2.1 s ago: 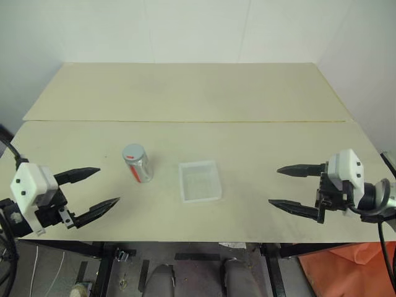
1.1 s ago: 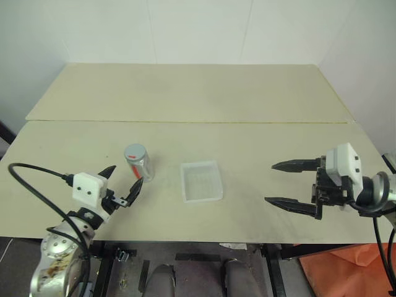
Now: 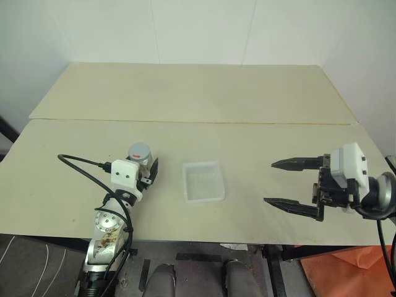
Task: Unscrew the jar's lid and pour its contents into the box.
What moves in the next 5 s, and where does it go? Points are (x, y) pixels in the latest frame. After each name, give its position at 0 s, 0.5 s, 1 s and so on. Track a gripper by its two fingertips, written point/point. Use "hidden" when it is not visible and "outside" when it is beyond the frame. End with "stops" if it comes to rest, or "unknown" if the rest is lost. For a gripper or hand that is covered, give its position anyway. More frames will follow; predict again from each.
silver jar with red stripe: (144, 164) (159, 157) (178, 147) (191, 144) (192, 145) (189, 155) (188, 152) (188, 149) (187, 148) (186, 150) (185, 152)
grey lid with red mark: (139, 152) (157, 143) (176, 130) (190, 125) (191, 126) (187, 136) (186, 133) (186, 131) (185, 130) (184, 132) (183, 134)
left gripper: (131, 152)/(158, 158) (154, 145)/(169, 152) (178, 134)/(187, 147) (196, 130)/(203, 146) (197, 131)/(204, 147) (196, 139)/(201, 160) (195, 137)/(199, 156) (194, 134)/(199, 154) (192, 134)/(197, 153) (192, 135)/(196, 154) (191, 136)/(195, 155)
right gripper: (271, 165)/(264, 199) (243, 145)/(232, 176) (209, 118)/(195, 146) (187, 101)/(170, 127) (183, 109)/(172, 129) (182, 120)/(180, 140) (180, 119)/(176, 139) (178, 119)/(172, 139) (175, 119)/(168, 140) (180, 115)/(171, 140) (186, 111)/(175, 140)

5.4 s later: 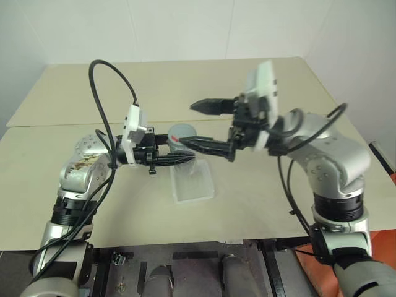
silver jar with red stripe: (184, 154) (181, 152) (178, 152) (174, 153) (177, 152) (178, 152) (178, 152) (174, 152) (176, 150) (179, 149) (179, 149)
grey lid with red mark: (183, 135) (180, 133) (176, 133) (171, 133) (174, 133) (176, 133) (176, 132) (171, 133) (173, 131) (178, 129) (178, 130)
left gripper: (190, 137)/(195, 156) (188, 136)/(192, 155) (184, 136)/(188, 155) (181, 136)/(186, 155) (184, 136)/(189, 154) (185, 136)/(190, 154) (185, 135)/(190, 153) (181, 136)/(186, 155) (183, 135)/(187, 153) (186, 134)/(190, 152) (186, 134)/(191, 152)
right gripper: (190, 107)/(178, 140) (183, 115)/(170, 145) (182, 116)/(170, 145) (215, 105)/(198, 126) (196, 104)/(183, 139) (182, 109)/(170, 140) (176, 114)/(162, 143) (200, 105)/(185, 129) (202, 105)/(186, 130) (172, 108)/(158, 139) (173, 107)/(158, 136)

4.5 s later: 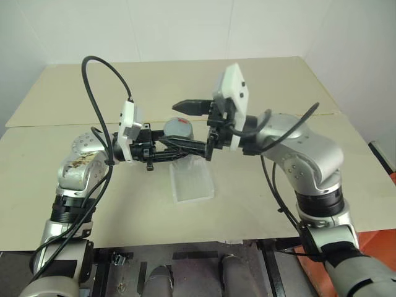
right gripper: (172, 108)/(158, 139) (173, 107)/(158, 136) (182, 114)/(168, 142) (189, 114)/(176, 143) (188, 111)/(174, 140) (180, 112)/(165, 140) (173, 112)/(157, 140) (181, 117)/(167, 146) (191, 125)/(180, 154) (186, 116)/(172, 147) (174, 118)/(163, 142)

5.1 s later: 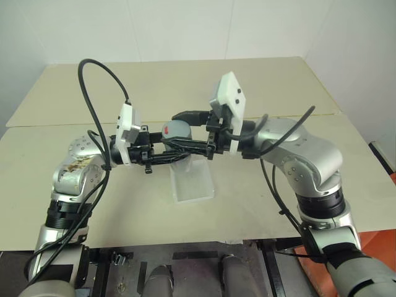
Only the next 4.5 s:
silver jar with red stripe: (179, 152) (176, 153) (169, 147) (164, 144) (163, 146) (167, 142) (180, 142) (193, 144) (173, 139) (159, 147)
grey lid with red mark: (177, 132) (185, 97) (224, 122) (249, 154) (246, 177) hidden hidden (254, 185) (252, 182) (250, 180)
left gripper: (186, 135)/(191, 153) (183, 140)/(187, 159) (175, 135)/(182, 152) (170, 132)/(177, 148) (170, 135)/(176, 150) (174, 131)/(175, 147) (190, 136)/(186, 149) (205, 146)/(201, 153) (174, 134)/(183, 141) (150, 138)/(169, 144)
right gripper: (171, 118)/(161, 140) (180, 85)/(168, 103) (224, 112)/(210, 124) (252, 146)/(237, 153) (253, 166)/(235, 175) (246, 162)/(229, 179) (237, 155)/(223, 177) (232, 151)/(219, 174) stops

